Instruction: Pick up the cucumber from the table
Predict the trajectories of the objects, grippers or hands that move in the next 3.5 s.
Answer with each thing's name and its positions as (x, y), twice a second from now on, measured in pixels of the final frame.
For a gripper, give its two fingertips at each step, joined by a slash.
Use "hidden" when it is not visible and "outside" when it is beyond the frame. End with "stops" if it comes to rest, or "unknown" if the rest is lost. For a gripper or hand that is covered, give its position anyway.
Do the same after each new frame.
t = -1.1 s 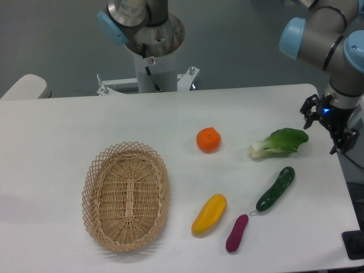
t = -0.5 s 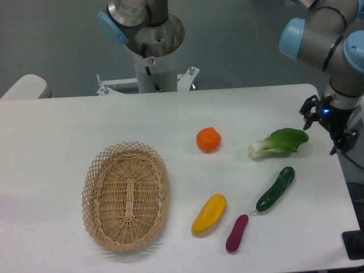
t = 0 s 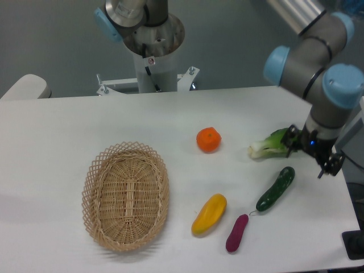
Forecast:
dark green cucumber: (276, 189) (276, 189) (276, 189) (276, 189) (276, 189) (280, 189) (249, 184) (208, 179)
gripper: (319, 174)/(290, 155) (300, 195)/(270, 181) (288, 207)/(259, 193) (281, 204)/(255, 187) (276, 201)/(263, 193) (278, 199)/(273, 196) (255, 195)/(249, 192) (204, 192)/(199, 188)

